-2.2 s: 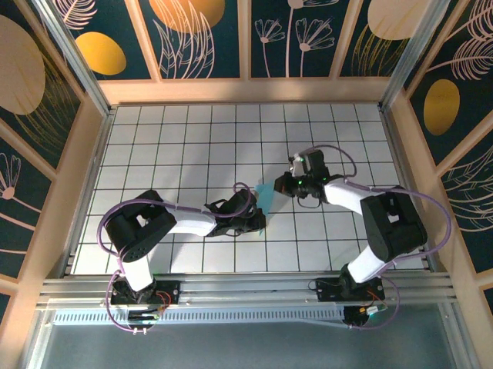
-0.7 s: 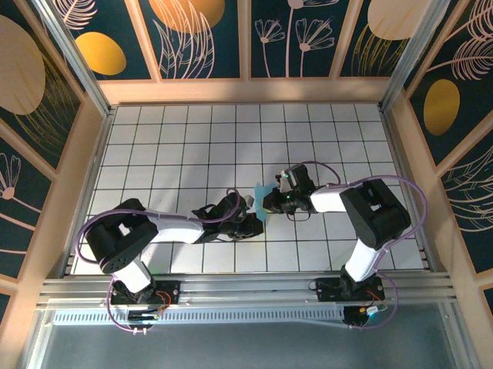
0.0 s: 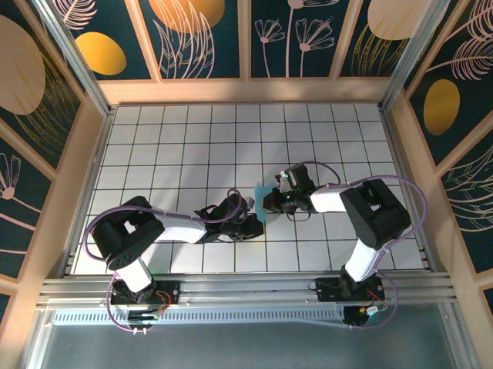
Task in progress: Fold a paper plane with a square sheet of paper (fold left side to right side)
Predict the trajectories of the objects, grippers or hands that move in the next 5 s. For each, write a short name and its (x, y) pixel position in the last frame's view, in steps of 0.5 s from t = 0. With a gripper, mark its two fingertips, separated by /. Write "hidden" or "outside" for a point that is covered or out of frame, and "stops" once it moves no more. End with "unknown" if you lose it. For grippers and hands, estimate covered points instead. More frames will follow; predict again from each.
robot's left gripper: (263, 231)/(263, 231) (263, 232)/(263, 232) (262, 233)/(262, 233) (262, 233)/(262, 233) (262, 234)/(262, 234) (262, 235)/(262, 235) (262, 239)/(262, 239) (264, 220)/(264, 220) (267, 226)/(267, 226) stops

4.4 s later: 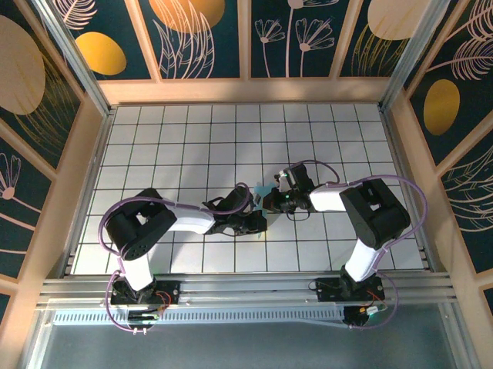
robot's left gripper: (266, 228)/(266, 228) (266, 229)/(266, 229) (266, 230)/(266, 230) (266, 235)/(266, 235) (264, 241)/(264, 241) (265, 223)/(265, 223) (270, 222)/(270, 222) (267, 224)/(267, 224) (264, 226)/(264, 226) (264, 228)/(264, 228) (263, 234)/(263, 234)

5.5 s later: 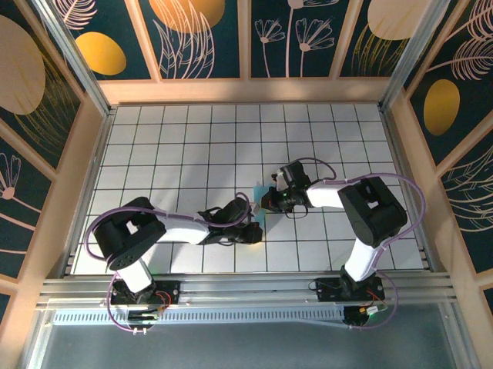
blue paper plane: (263, 203) (264, 199) (264, 200) (263, 200) (263, 188) (252, 192) (253, 204) (259, 203) (263, 203) stops
robot's left gripper: (261, 237)/(261, 237) (255, 231)/(255, 231) (220, 199)/(228, 196) (215, 201)/(224, 198) (204, 195)/(218, 188) (197, 194)/(210, 186) (197, 195)/(210, 186) stops
robot's right gripper: (262, 207)/(262, 207) (263, 200)/(265, 200) (261, 193)/(272, 193) (264, 202)/(272, 201) (270, 183)/(270, 183) (255, 194)/(255, 194) (257, 206)/(257, 206) (263, 206)/(264, 206) (268, 205)/(273, 206) (270, 200)/(277, 201) (259, 208)/(267, 209)

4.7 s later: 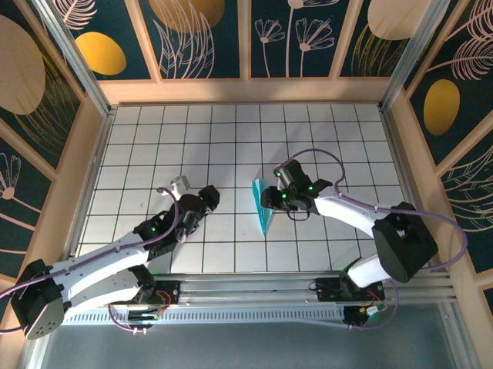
blue paper plane: (263, 203) (263, 203) (263, 203) (265, 203) (262, 189) (261, 166) (262, 154) stops
robot's right gripper: (263, 202)/(272, 203) (259, 210)/(268, 211) (261, 212)/(267, 212) (262, 213)/(265, 213) (263, 213)/(263, 213) (266, 170)/(267, 170) (263, 162)/(263, 162) (263, 162)/(265, 162) stops

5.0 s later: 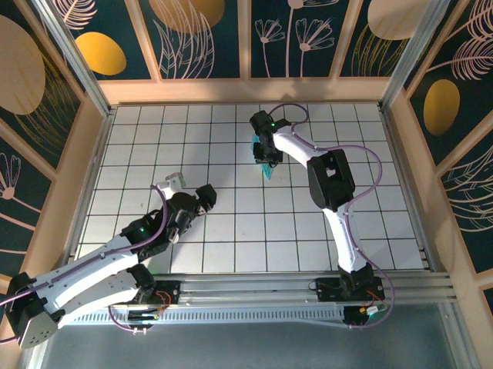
robot's left gripper: (189, 195)/(209, 187) (190, 195)/(210, 187) (191, 195)/(211, 187) (191, 195)/(211, 187) (191, 194)/(211, 186) (191, 194)/(211, 186) (191, 192)/(212, 184) (191, 192)/(211, 185) (171, 179)/(197, 168) (130, 170)/(156, 157) (127, 171)/(155, 162)
robot's right gripper: (263, 162)/(267, 162) (262, 162)/(267, 163) (257, 162)/(262, 163) (261, 164)/(264, 165) (263, 165)/(266, 165) (262, 164)/(267, 164) (261, 163)/(267, 164) (259, 163)/(268, 163) (263, 145)/(280, 147) (339, 163)/(365, 174) (335, 171)/(360, 176)

